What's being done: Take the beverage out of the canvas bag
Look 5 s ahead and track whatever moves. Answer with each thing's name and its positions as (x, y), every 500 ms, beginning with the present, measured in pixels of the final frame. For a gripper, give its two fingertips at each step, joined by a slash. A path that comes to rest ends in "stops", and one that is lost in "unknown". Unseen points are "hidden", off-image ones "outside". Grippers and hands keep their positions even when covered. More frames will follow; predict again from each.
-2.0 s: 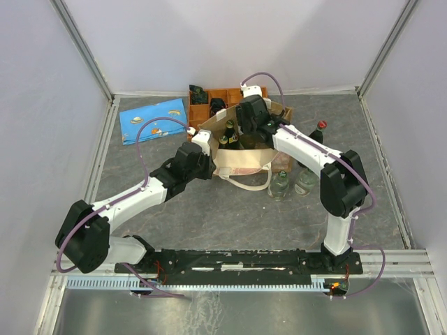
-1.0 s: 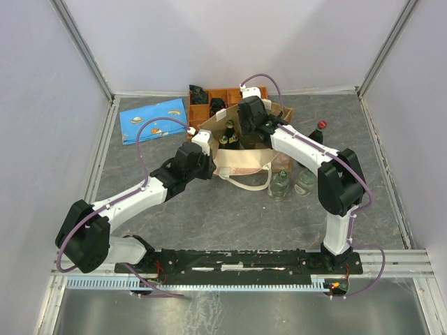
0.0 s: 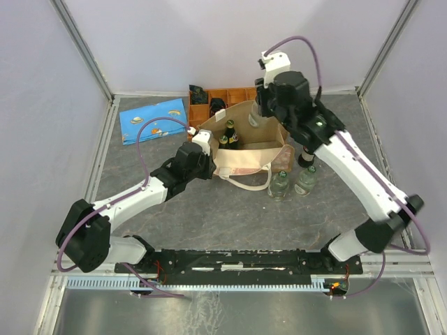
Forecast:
clear glass bottle: (258, 114) (304, 153) (309, 193) (299, 202) (293, 200) stops
robot's right gripper: (258, 97)/(266, 95) (306, 135)/(315, 132) (308, 180)/(316, 178) (297, 188)/(305, 187) (292, 187)/(299, 186) (291, 186)/(298, 185) (291, 182)/(308, 179) (290, 157)/(309, 154) (254, 138)/(273, 132) (231, 138)/(245, 131) (221, 125)/(234, 120)

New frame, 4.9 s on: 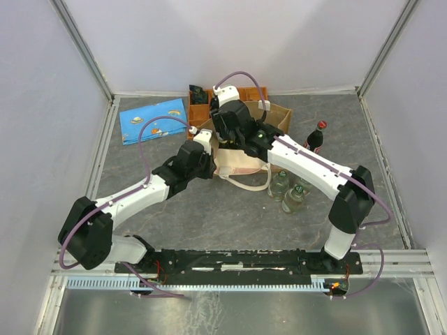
green glass bottle: (231, 137) (232, 137) (233, 137) (233, 137) (235, 137) (244, 120) (260, 146) (263, 176) (261, 195) (261, 204) (261, 206)
robot's right gripper: (220, 127)/(234, 121) (227, 119)/(240, 116) (226, 123)/(239, 120) (227, 124)/(239, 122) (229, 123)/(235, 121) (239, 100)/(246, 97) (255, 116)/(263, 111) (253, 181)/(259, 175) (254, 185)/(260, 180) (255, 191)/(261, 187) (253, 191)/(262, 185)

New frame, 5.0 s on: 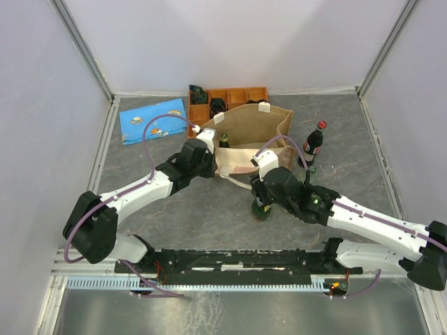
green glass bottle: (225, 147) (225, 147) (225, 147) (225, 147) hidden hidden hidden (234, 141) (242, 136) (244, 181) (238, 192)
robot's right gripper: (252, 191)/(262, 185) (246, 188)/(264, 177) (239, 171)/(263, 157) (224, 146)/(240, 138) (217, 139)/(234, 133) (218, 138)/(233, 134) (222, 137)/(229, 135) (230, 132)/(237, 129) (241, 117)/(249, 112) (235, 166)/(241, 159) (228, 179)/(233, 173)

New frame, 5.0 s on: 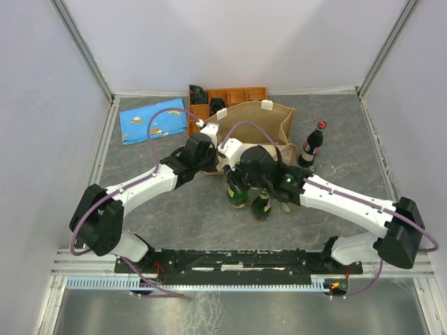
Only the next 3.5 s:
robot's left gripper: (215, 160)/(217, 161) (215, 160)/(217, 161) (215, 160)/(217, 161) (213, 160)/(219, 161) (201, 148)/(223, 154) (189, 127)/(213, 131) (137, 123)/(161, 118) (139, 130)/(163, 126)
robot's right gripper: (227, 180)/(233, 174) (222, 182)/(227, 176) (222, 180)/(228, 175) (217, 180)/(232, 166) (229, 147)/(252, 132) (289, 115)/(318, 112) (341, 109)/(369, 118) (333, 115)/(360, 122)

